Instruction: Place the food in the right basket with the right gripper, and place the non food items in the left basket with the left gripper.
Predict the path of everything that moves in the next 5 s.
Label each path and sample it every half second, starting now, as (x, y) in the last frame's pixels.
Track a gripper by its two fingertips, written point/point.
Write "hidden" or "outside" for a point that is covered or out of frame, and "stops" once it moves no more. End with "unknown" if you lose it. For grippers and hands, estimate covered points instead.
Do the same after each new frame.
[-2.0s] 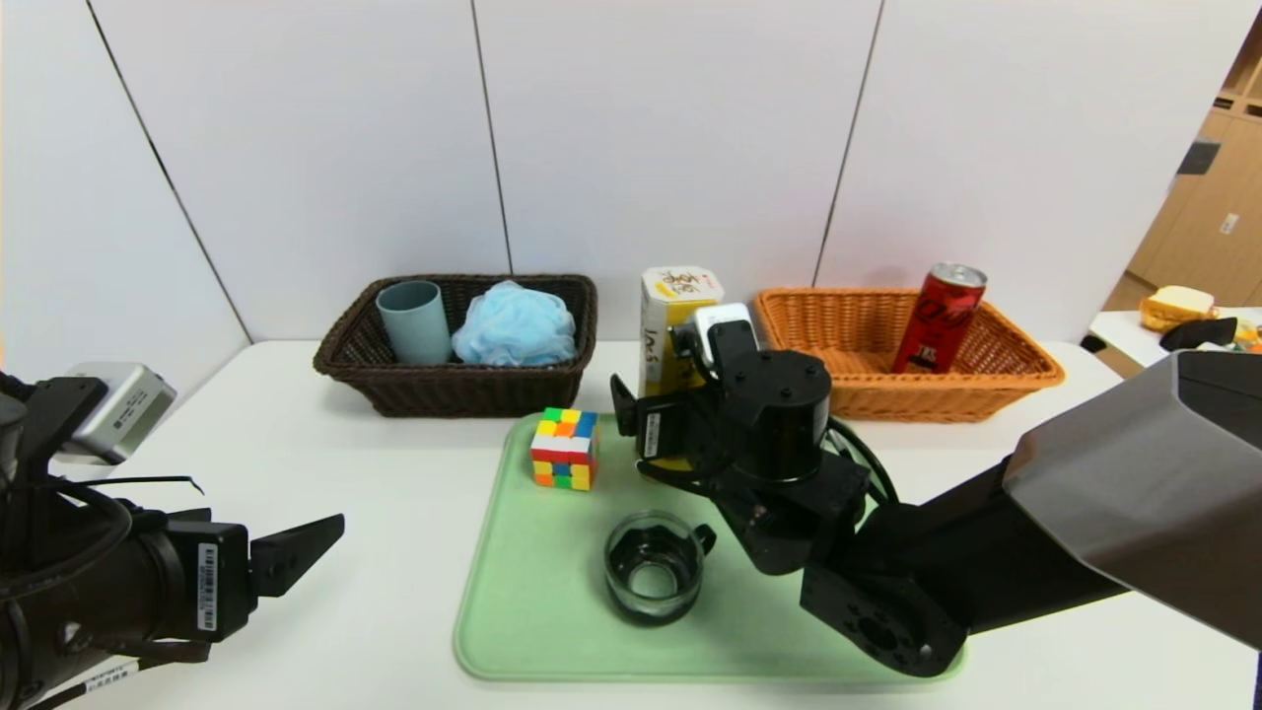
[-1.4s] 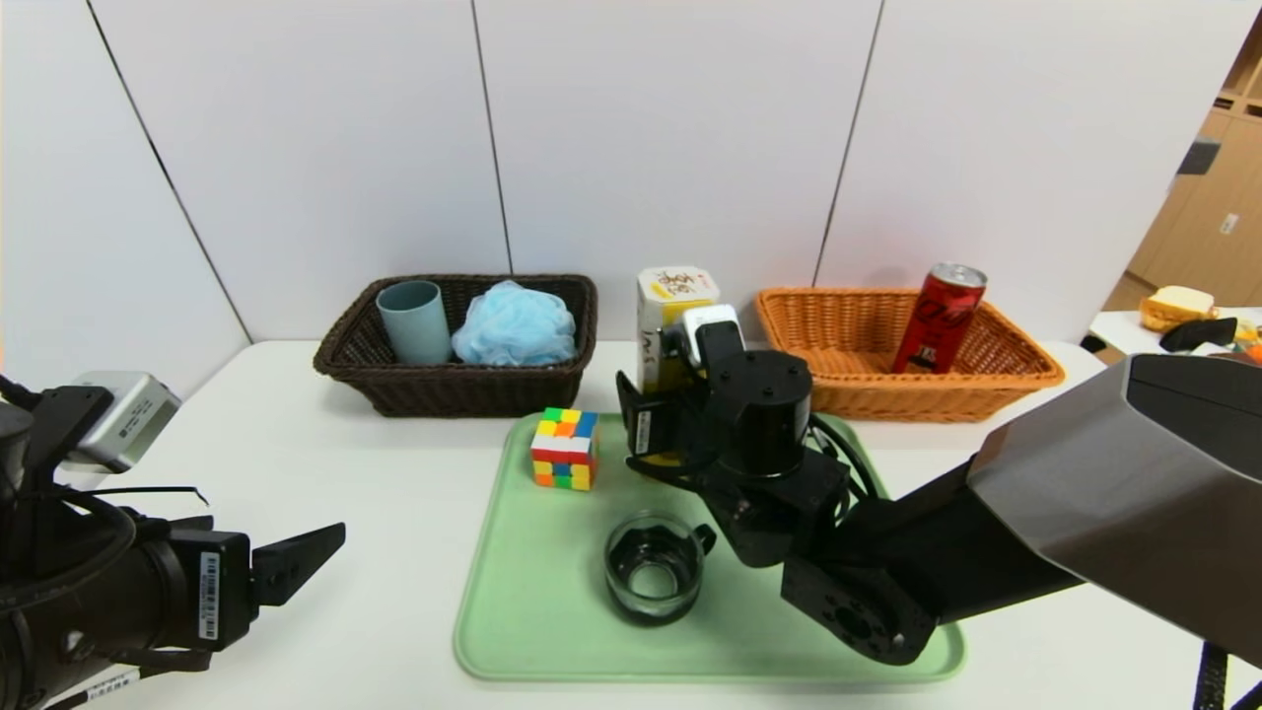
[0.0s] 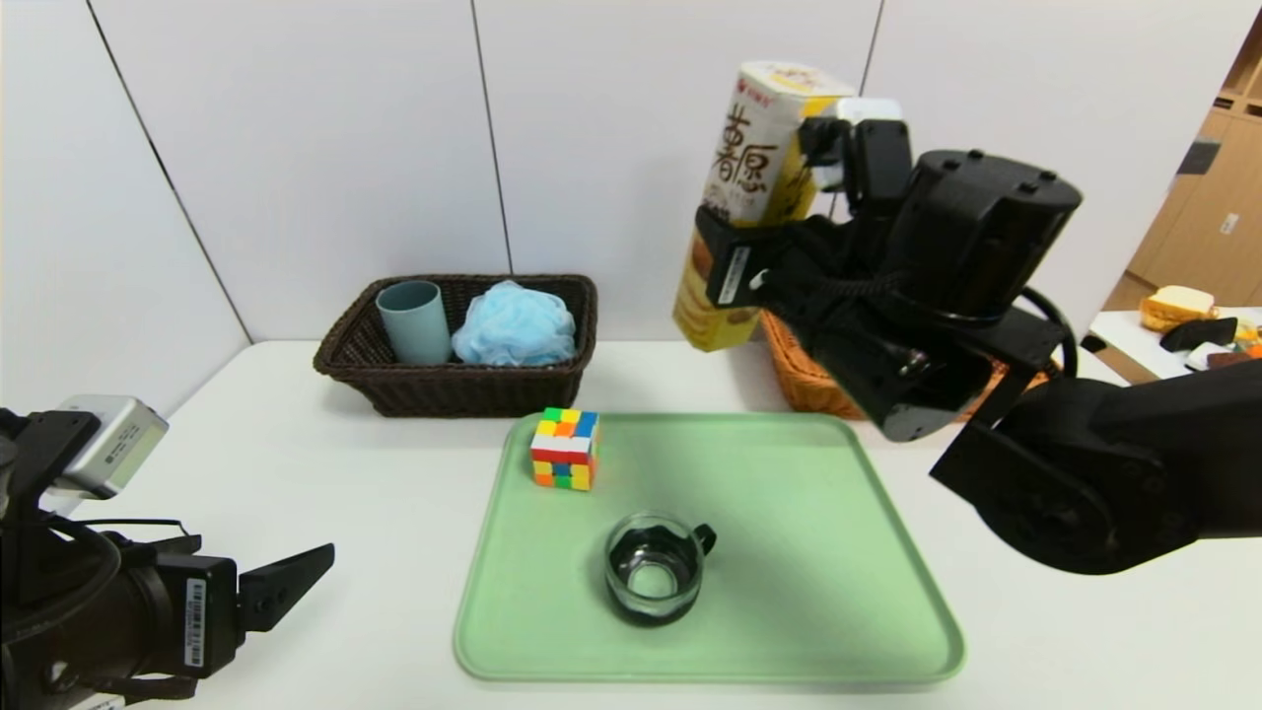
yellow and white chip box: (757, 207) (887, 183) (914, 202) (889, 233) (877, 243) (868, 267) (859, 284) stops
robot's left gripper: (197, 547)/(321, 554) (191, 547)/(316, 553) (171, 559)/(299, 567) (167, 558)/(295, 566) (171, 560)/(299, 569) (178, 560)/(305, 569) (182, 561)/(309, 569) (182, 560)/(309, 569) (188, 559)/(314, 568) stops
robot's right gripper: (721, 210)/(773, 208) (889, 142)/(939, 146) (881, 222)/(924, 227) (863, 232)/(904, 236) (856, 238)/(895, 242) (844, 259)/(882, 262) (831, 257)/(892, 262) (820, 199)/(896, 203) (837, 188)/(922, 211) (779, 360)/(879, 385) (677, 449)/(791, 488)

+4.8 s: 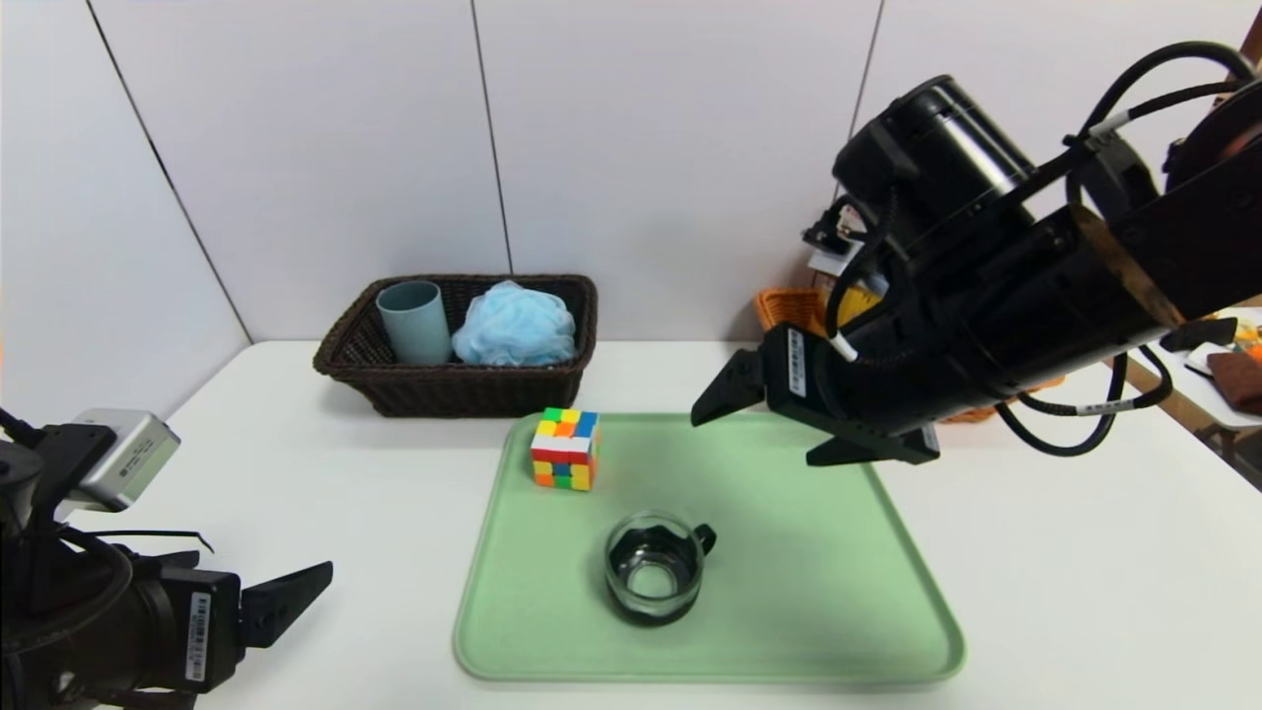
dark glass mug: (655, 568) (655, 568) (655, 568) (655, 569) (663, 577) (647, 531) (588, 376) (544, 285) (542, 299) (552, 316) (549, 324)
robot's left gripper: (195, 562)/(320, 572) (192, 563)/(317, 570) (188, 566)/(314, 571) (186, 568)/(312, 574) (184, 575)/(310, 580) (182, 579)/(308, 585) (181, 585)/(307, 592) (170, 594)/(297, 602) (165, 599)/(292, 608) (165, 600)/(292, 608) (227, 498)/(346, 501)
robot's right gripper: (707, 420)/(815, 455) (680, 498)/(800, 525) (667, 551)/(789, 568) (660, 568)/(778, 586) (689, 582)/(738, 589) (697, 561)/(700, 562) (630, 387)/(633, 389) (564, 265)/(567, 266) (574, 295)/(584, 297) (560, 292)/(609, 298) (581, 157)/(657, 175)

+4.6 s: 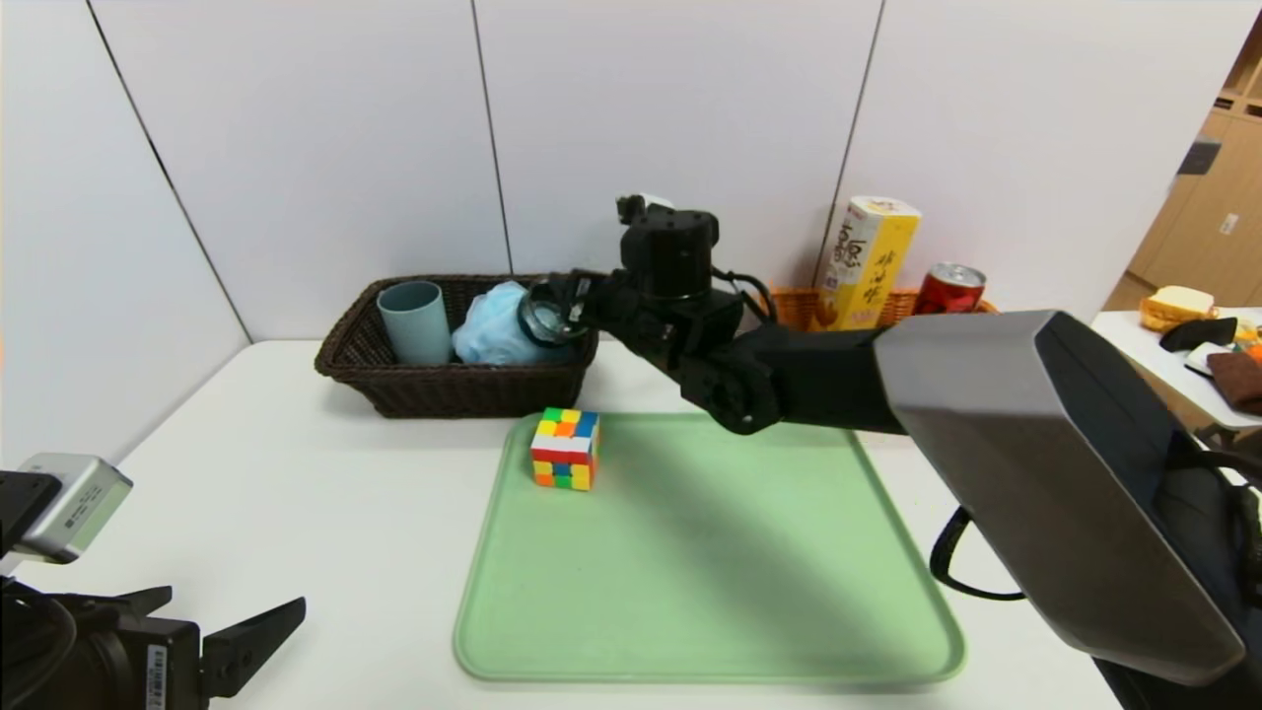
Rubik's cube: (564, 450) (564, 450) (564, 450) (564, 450) (564, 450) (565, 450) (570, 452) (628, 374) (570, 273) (457, 215) (454, 263)
robot's left gripper: (167, 598)/(294, 607) (259, 470)/(373, 471) (437, 402)/(532, 404) (513, 400)/(605, 405) (522, 414)/(612, 419) (530, 429)/(616, 437) (551, 438)/(600, 443) (586, 406)/(639, 411) (544, 217)/(606, 203) (426, 213)/(476, 200) (429, 260)/(471, 251)
robot's right gripper: (559, 275)/(613, 282) (601, 129)/(681, 152) (766, 227)/(853, 242) (816, 309)/(908, 323) (814, 327)/(906, 339) (811, 341)/(903, 351) (811, 344)/(903, 355) (811, 352)/(903, 362) stops

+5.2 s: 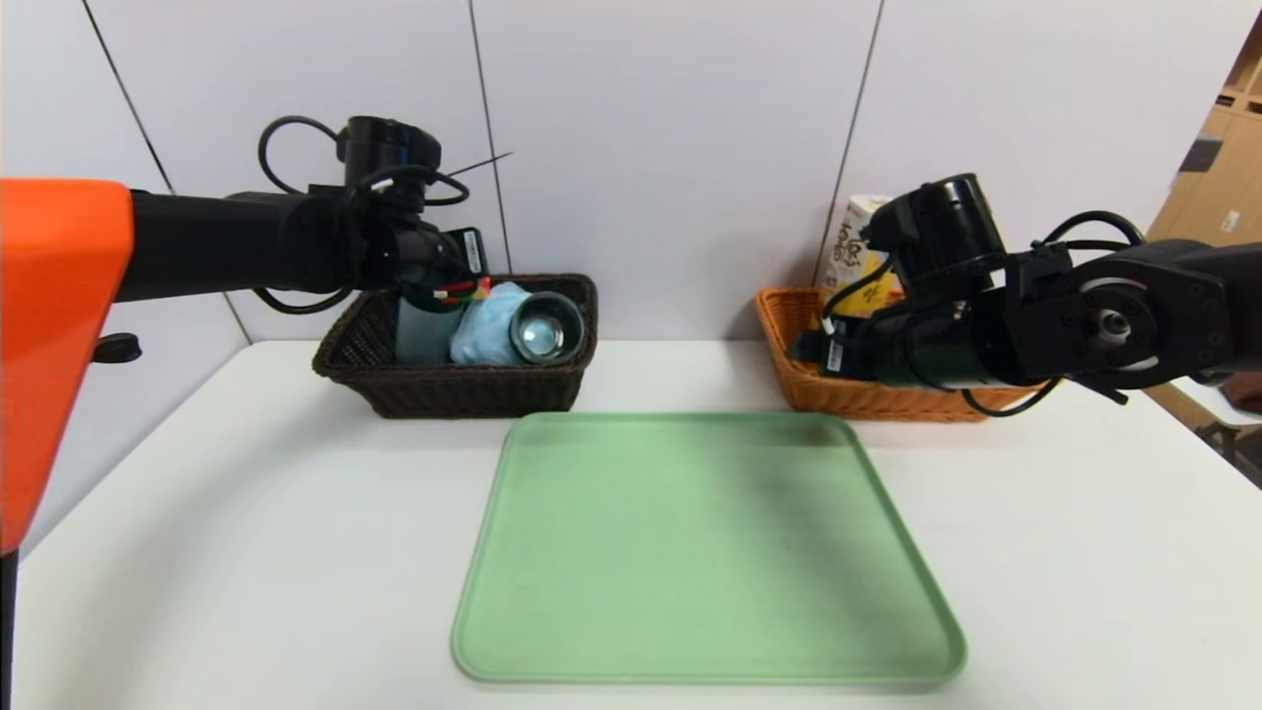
Rubik's cube: (459, 274) (457, 274) (452, 274) (450, 293) (402, 363) stops
robot's left gripper: (436, 269)/(476, 261) (436, 272)/(477, 263) (433, 266)/(475, 258) (424, 282)/(475, 271) (396, 263)/(470, 243) (237, 300)/(352, 301) outside/(8, 534) outside outside outside outside
robot's right gripper: (803, 354)/(894, 364) (801, 357)/(891, 367) (803, 362)/(893, 372) (811, 365)/(903, 375) (834, 354)/(931, 366) (986, 391)/(1105, 374) outside outside outside outside outside

